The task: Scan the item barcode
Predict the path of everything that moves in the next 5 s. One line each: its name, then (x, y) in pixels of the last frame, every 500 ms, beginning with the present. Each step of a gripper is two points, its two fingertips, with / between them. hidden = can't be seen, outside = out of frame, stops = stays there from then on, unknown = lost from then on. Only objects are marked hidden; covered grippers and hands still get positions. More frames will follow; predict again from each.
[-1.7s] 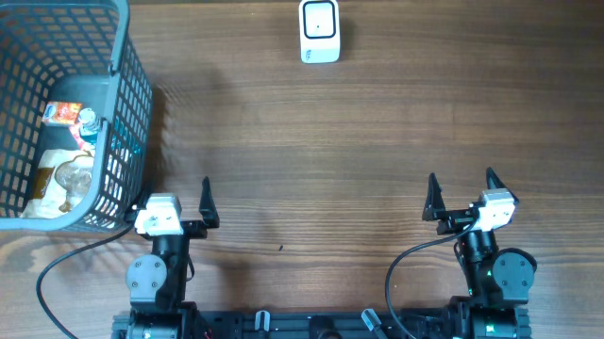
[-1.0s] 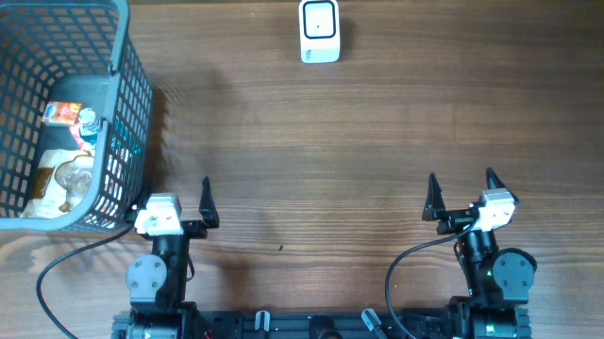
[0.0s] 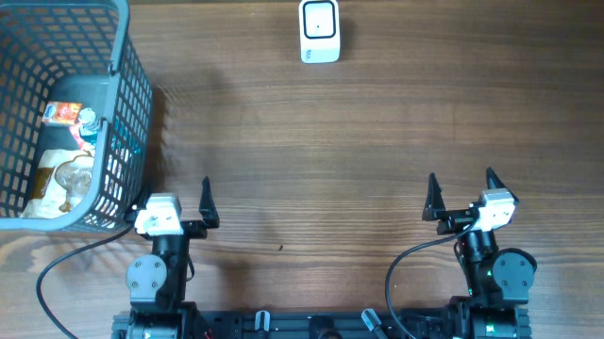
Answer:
robot's left gripper: (152, 180)/(204, 179) (152, 180)/(204, 179) (152, 180)/(204, 179) (152, 180)/(204, 179) (153, 179)/(205, 178) (218, 185)/(264, 232) (184, 113)/(241, 157) (75, 17)/(151, 21) outside outside/(32, 90) (14, 169)/(51, 124)

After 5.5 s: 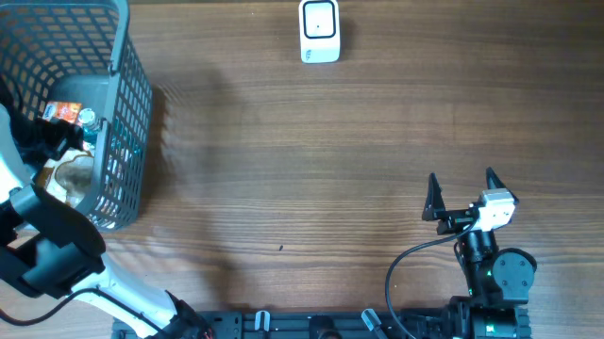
white and brown snack pouch: (62, 185) (63, 185) (64, 187) (88, 146) (175, 55) (283, 95) (313, 137) (304, 153) stops
blue Listerine mouthwash bottle: (107, 134) (107, 126) (109, 106) (110, 109) (110, 109) hidden (110, 109) stops
robot's left gripper: (52, 193)/(83, 152) (74, 208)/(103, 169) (90, 190)/(91, 189) (46, 124)/(47, 123) (145, 36)/(147, 35) (307, 103)/(308, 103) (300, 144)/(344, 143) (210, 31)/(264, 14) outside/(40, 40) (30, 109)/(70, 71) (55, 121)/(91, 88)

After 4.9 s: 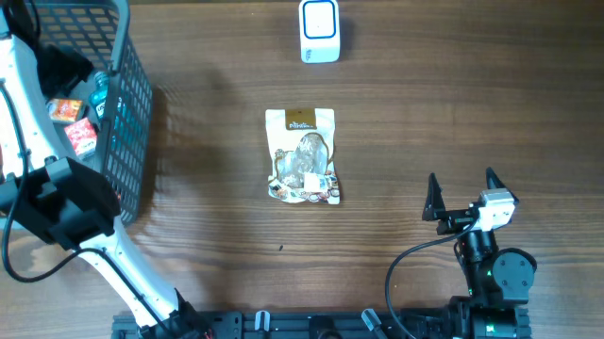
blue Listerine mouthwash bottle: (110, 109) (110, 109) (110, 109) (110, 109) (110, 109) (92, 90) (69, 47) (210, 58) (321, 110) (346, 139) (350, 142)
robot's left gripper: (49, 117)/(86, 83) (84, 118)/(114, 91) (100, 122)/(129, 96) (108, 125)/(130, 107) (112, 130)/(131, 114) (97, 112)/(117, 95) (29, 54)/(56, 31) (225, 55)/(254, 47) (322, 127)/(347, 124) (334, 144)/(367, 142) (320, 91)/(354, 85)

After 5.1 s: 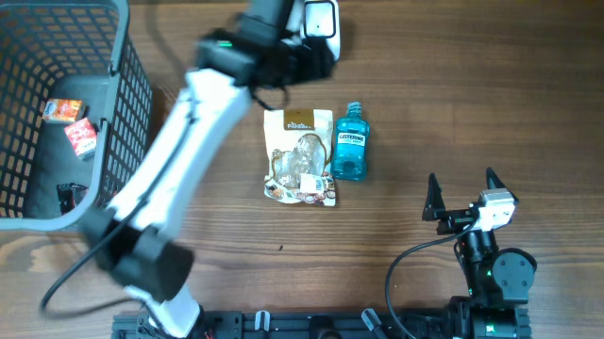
black and red packet: (85, 197) (85, 197) (85, 197) (85, 197) (85, 197) (84, 196) (81, 190) (73, 176) (75, 181) stops
robot's left gripper: (300, 69)/(334, 63) (20, 91)/(57, 57) (43, 163)/(74, 121) (82, 189)/(92, 144) (88, 208)/(86, 165) (99, 201)/(98, 182) (93, 184)/(93, 179) (46, 143)/(44, 131) (81, 184)/(81, 147) (90, 193)/(92, 156) (92, 189)/(93, 166)

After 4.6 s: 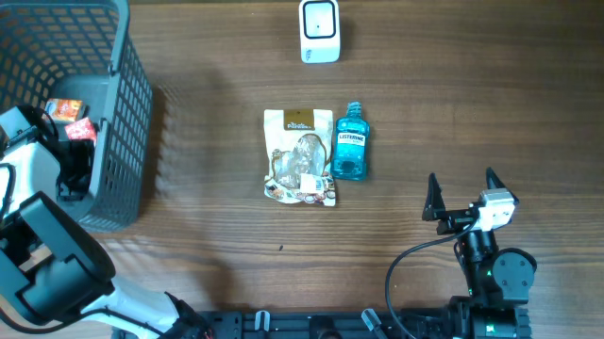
white and brown snack pouch: (299, 157) (299, 157) (299, 157) (299, 157) (299, 157) (298, 157) (293, 157) (287, 156) stops
black and red packet: (76, 184) (77, 184) (74, 169) (36, 105) (143, 66) (265, 112) (319, 141) stops
robot's left gripper: (90, 191)/(92, 159) (92, 187)/(93, 173) (91, 167)/(91, 166) (36, 112)/(36, 112) (134, 73)/(134, 73) (301, 122)/(301, 122) (299, 142)/(317, 130) (190, 62)/(212, 51) outside/(0, 72) (17, 125)/(43, 92) (63, 126)/(90, 100)

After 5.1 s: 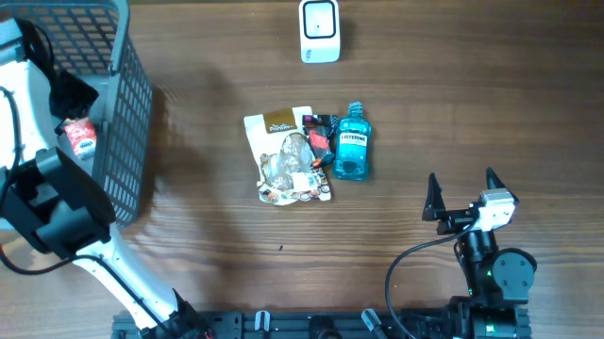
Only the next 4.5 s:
small pink tissue pack: (81, 137) (82, 136) (82, 135) (150, 127) (263, 115) (306, 131) (297, 122) (297, 118) stops
robot's left gripper: (66, 130)/(91, 107) (78, 153)/(102, 132) (91, 143)/(92, 143) (48, 49)/(49, 47) (261, 68)/(263, 68) (291, 132)/(334, 130) (273, 132)/(319, 127) (254, 65)/(306, 67) (26, 54)/(71, 9) (21, 94)/(33, 42)

